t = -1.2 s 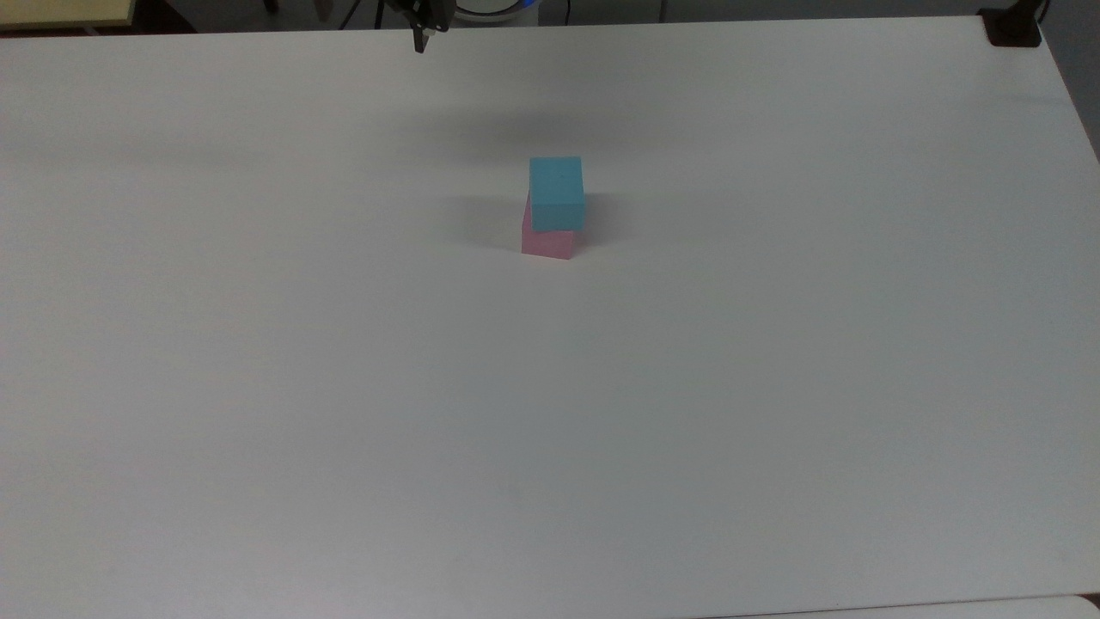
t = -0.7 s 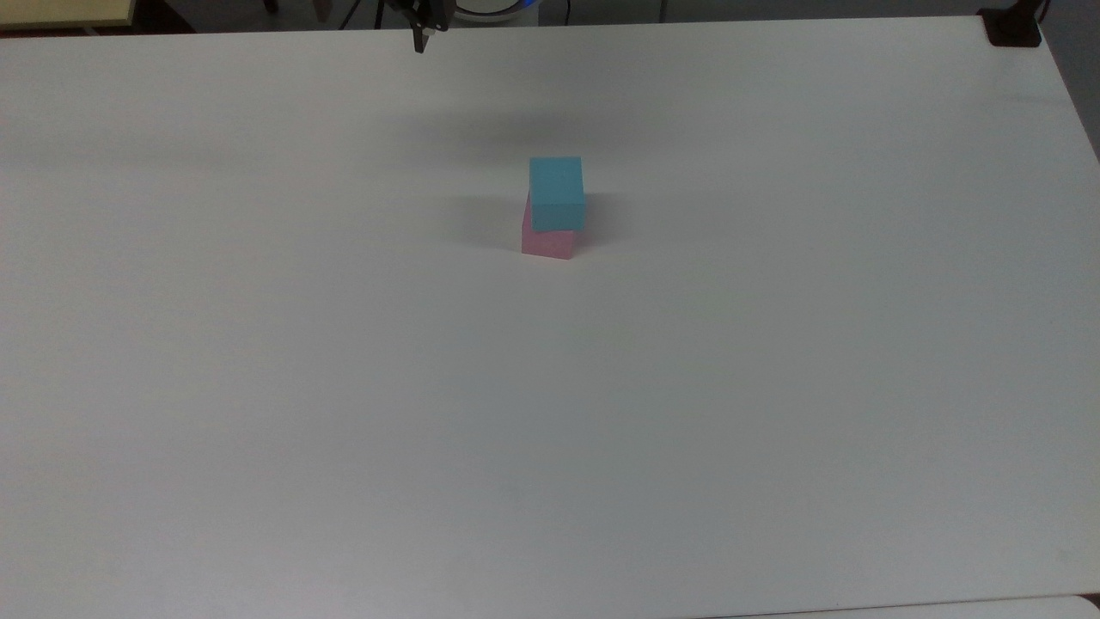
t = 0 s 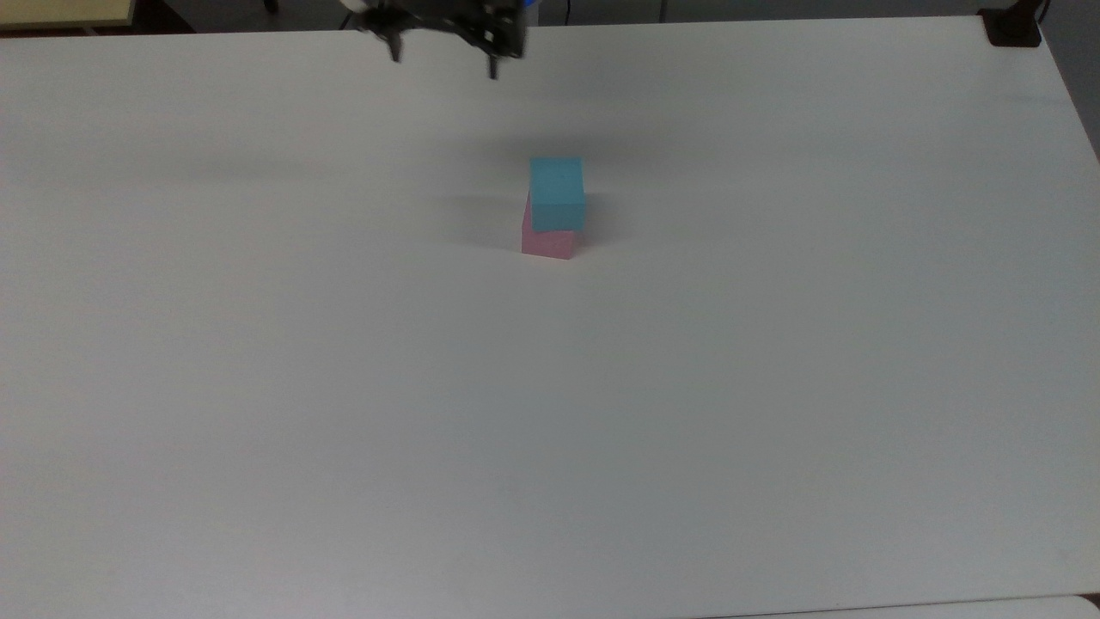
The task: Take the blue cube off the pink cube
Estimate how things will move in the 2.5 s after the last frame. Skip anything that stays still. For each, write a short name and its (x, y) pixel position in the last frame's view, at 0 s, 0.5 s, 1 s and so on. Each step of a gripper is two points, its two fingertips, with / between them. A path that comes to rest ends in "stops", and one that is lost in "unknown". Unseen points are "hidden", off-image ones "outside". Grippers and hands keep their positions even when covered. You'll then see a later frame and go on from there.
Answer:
blue cube: (557, 194) (557, 194) (556, 193) (527, 197) (497, 238) (482, 300)
robot gripper: (395, 60)/(493, 77) (511, 169)/(598, 174) (520, 189)/(589, 192) (496, 194)/(554, 198) (467, 234)/(525, 238) (452, 300)/(509, 299)

